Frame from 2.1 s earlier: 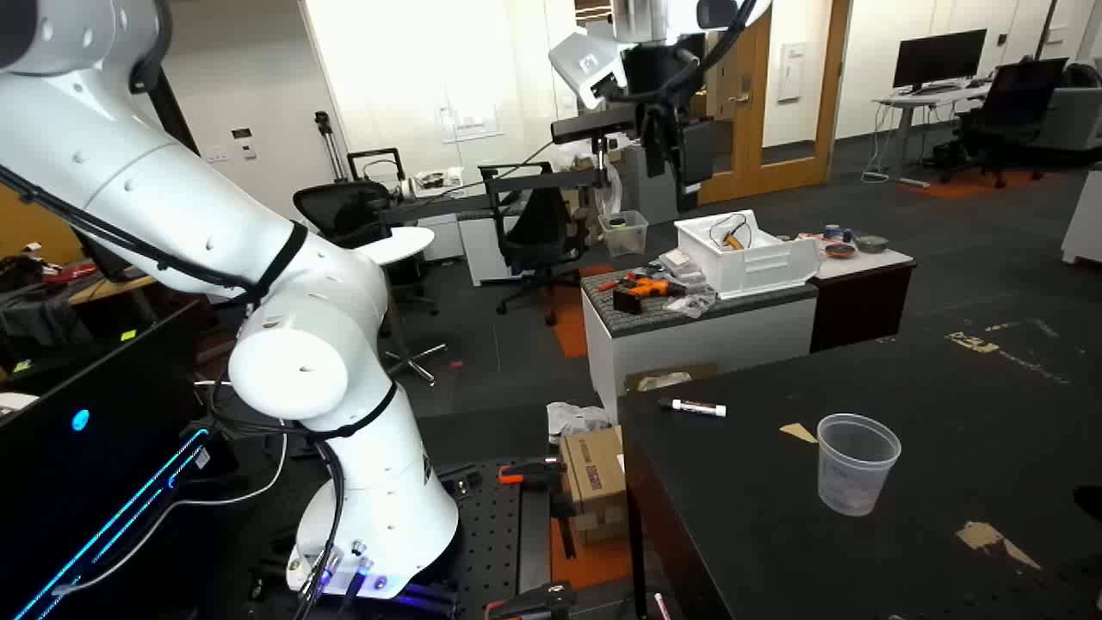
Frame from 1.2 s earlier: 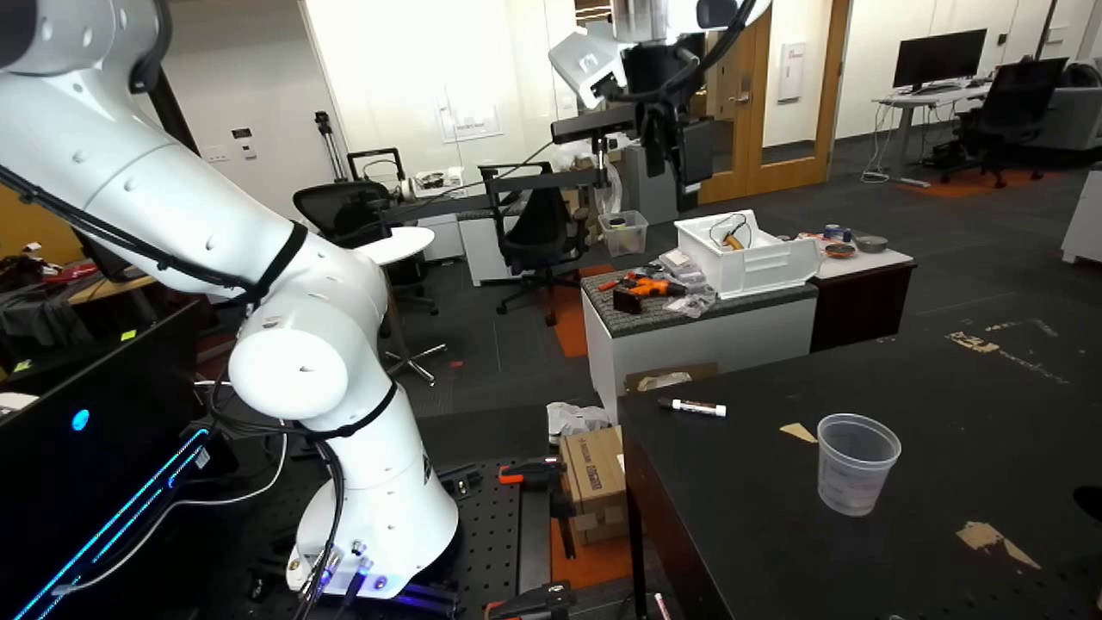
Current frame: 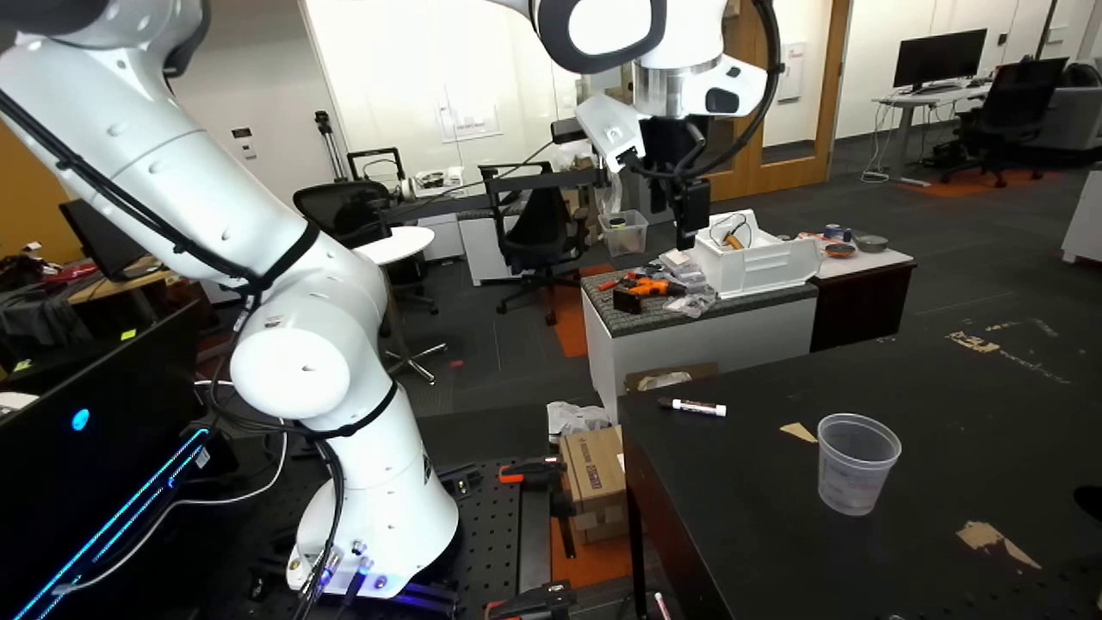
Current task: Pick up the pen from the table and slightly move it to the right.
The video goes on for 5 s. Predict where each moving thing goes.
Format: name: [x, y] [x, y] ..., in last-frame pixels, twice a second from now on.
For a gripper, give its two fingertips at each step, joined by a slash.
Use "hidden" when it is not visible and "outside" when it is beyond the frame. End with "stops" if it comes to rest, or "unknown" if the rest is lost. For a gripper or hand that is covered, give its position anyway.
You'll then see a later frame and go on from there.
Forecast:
gripper: [687, 247]/[661, 213] [701, 273]/[679, 237] [694, 308]/[682, 270] [665, 339]/[662, 301] [677, 362]/[675, 325] [686, 380]/[689, 344] [707, 378]/[714, 343] [713, 378]/[720, 345] [710, 383]/[718, 350] [726, 387]/[731, 355] [721, 399]/[726, 367]

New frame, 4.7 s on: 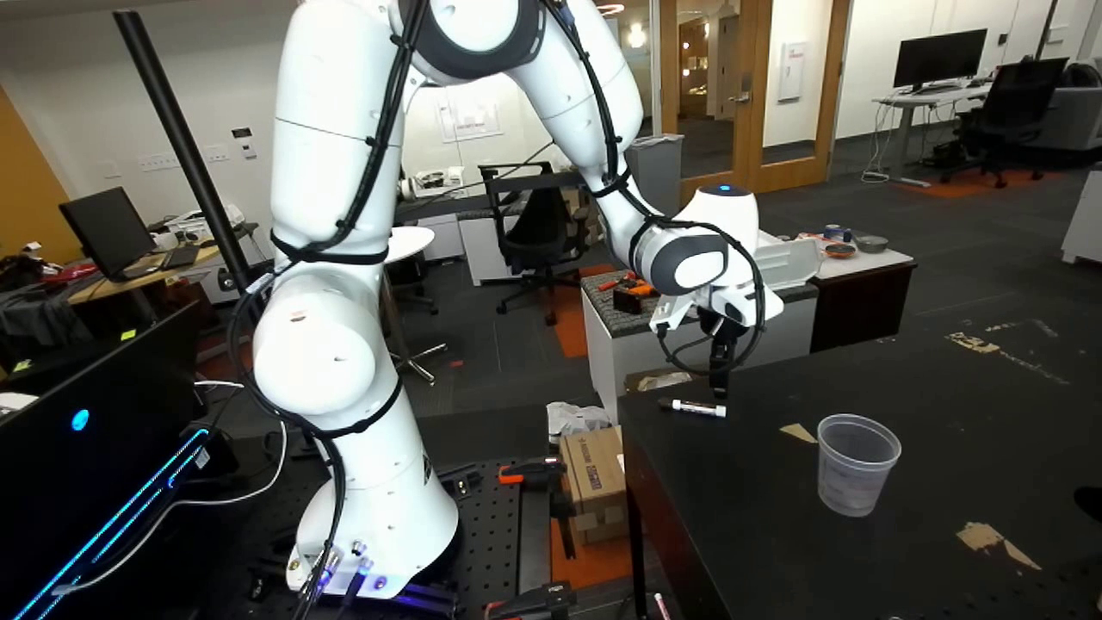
black and white marker pen: [692, 406] [692, 406] [692, 406] [692, 406] [692, 406] [692, 406] [692, 406] [692, 406] [694, 404] [703, 404] [723, 410]
gripper: [723, 396]/[728, 364] [721, 400]/[725, 367] [697, 417]/[702, 386] [701, 414]/[705, 383] [716, 406]/[720, 375] [720, 411]/[724, 381] [715, 422]/[718, 395] [717, 416]/[718, 407] [717, 415]/[718, 408] [728, 409]/[727, 403] [750, 418]/[749, 412]

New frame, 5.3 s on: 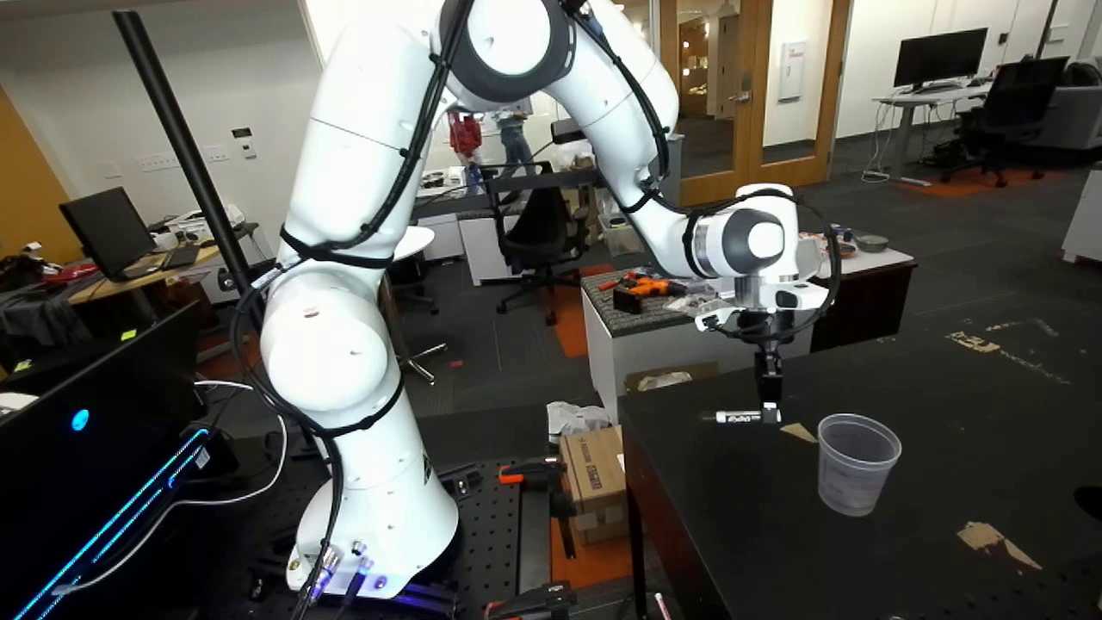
black and white marker pen: [740, 417] [777, 427] [809, 444] [813, 456] stops
gripper: [770, 423]/[768, 418] [812, 433]/[809, 429] [846, 432]/[840, 428] [858, 418]/[841, 407] [832, 400]/[819, 389] [785, 382]/[775, 372] [753, 372]/[737, 358] [789, 376]/[765, 357] stops

